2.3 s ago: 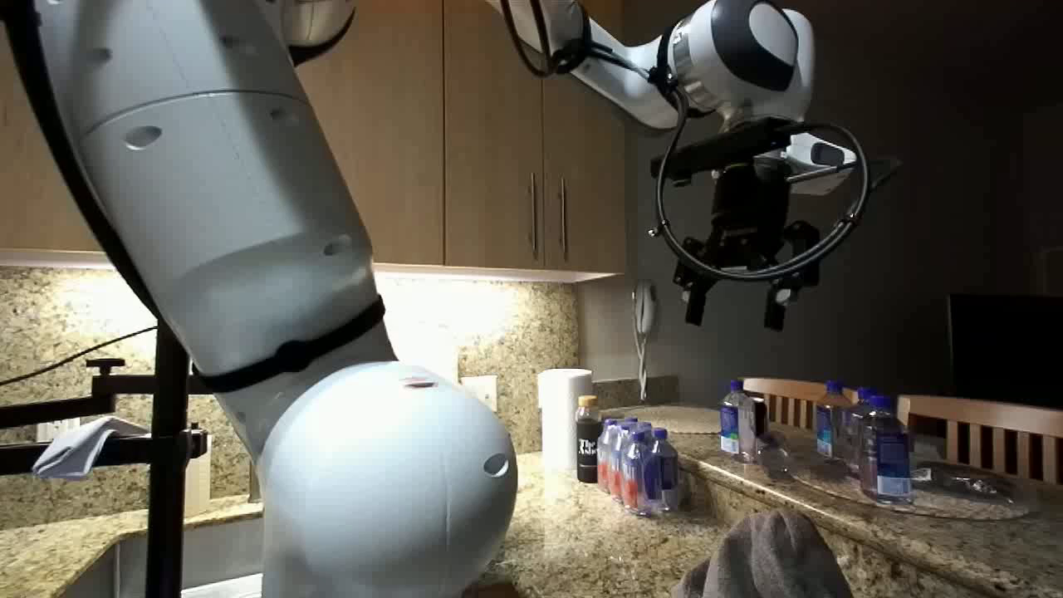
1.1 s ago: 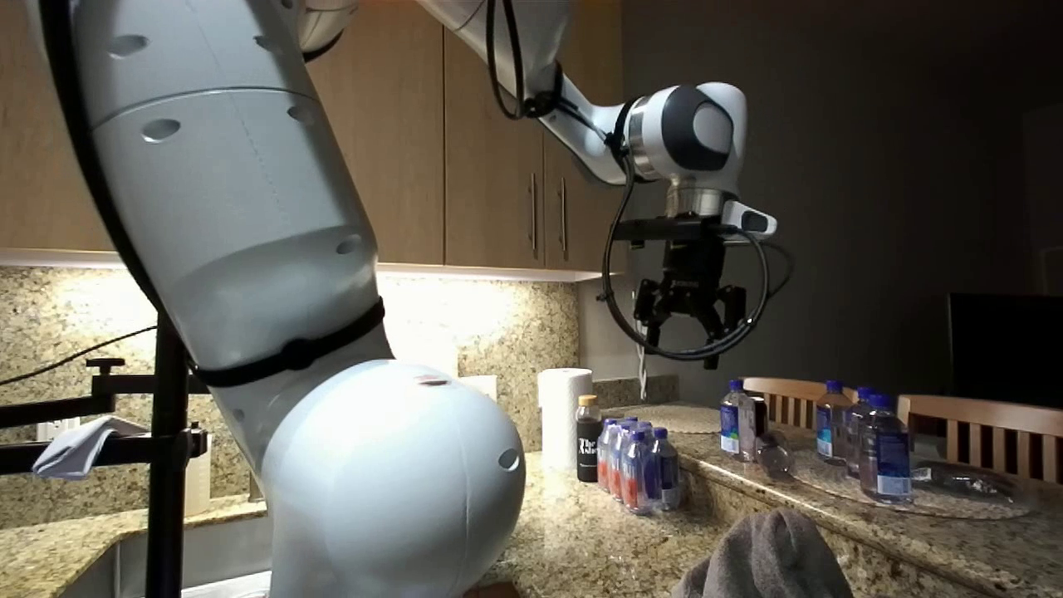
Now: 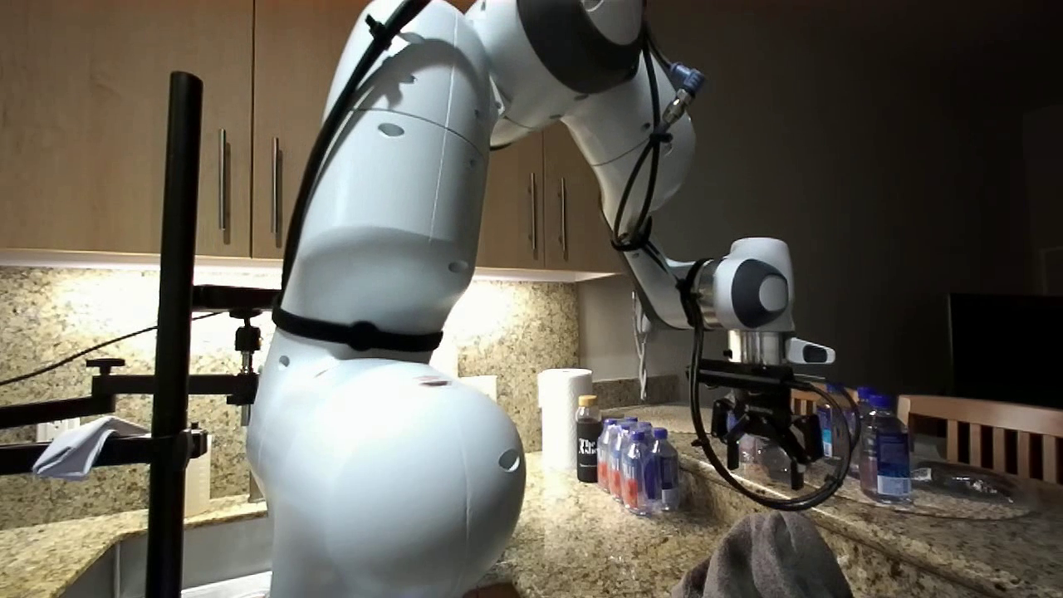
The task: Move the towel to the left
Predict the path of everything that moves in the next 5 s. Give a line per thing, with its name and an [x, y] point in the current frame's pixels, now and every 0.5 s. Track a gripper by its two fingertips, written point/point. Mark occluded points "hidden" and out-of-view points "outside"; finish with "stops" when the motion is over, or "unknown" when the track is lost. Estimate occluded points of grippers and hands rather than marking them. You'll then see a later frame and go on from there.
gray towel: [771, 568] [771, 568] [771, 568] [771, 568] [774, 566] [786, 560] [795, 538] [788, 495] [754, 452] [695, 397] [646, 398]
gripper: [796, 488]/[737, 470] [820, 517]/[756, 500] [818, 540]/[749, 523] [813, 579]/[759, 566] outside [796, 579]/[788, 577] [808, 481]/[800, 479] [775, 398]/[769, 397] [732, 329]/[727, 329] [679, 289]/[676, 289] [632, 298]/[629, 298]

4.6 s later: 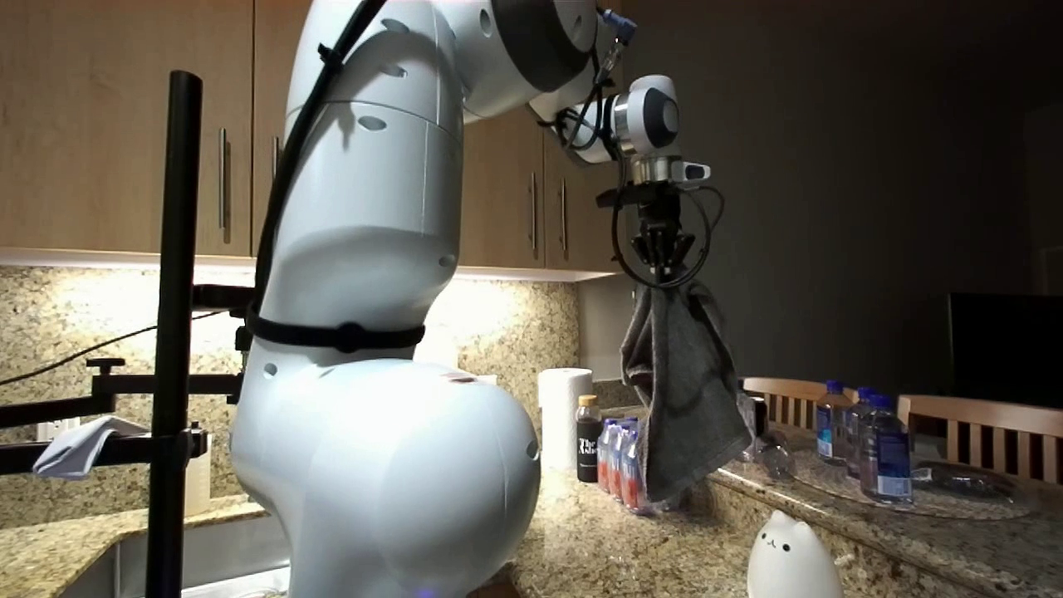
gray towel: [684, 395] [636, 398] [638, 415] [613, 459] [613, 487] [616, 513] [616, 523] [616, 530] stops
gripper: [668, 287]/[665, 287] [628, 302]/[625, 302] [617, 319]/[614, 319] [609, 359]/[607, 358] [612, 402]/[610, 402] [611, 447]/[609, 446] [600, 480]/[598, 480] [594, 498]/[582, 493] [581, 496]/[566, 485] [567, 458]/[555, 447] [551, 422]/[537, 413]

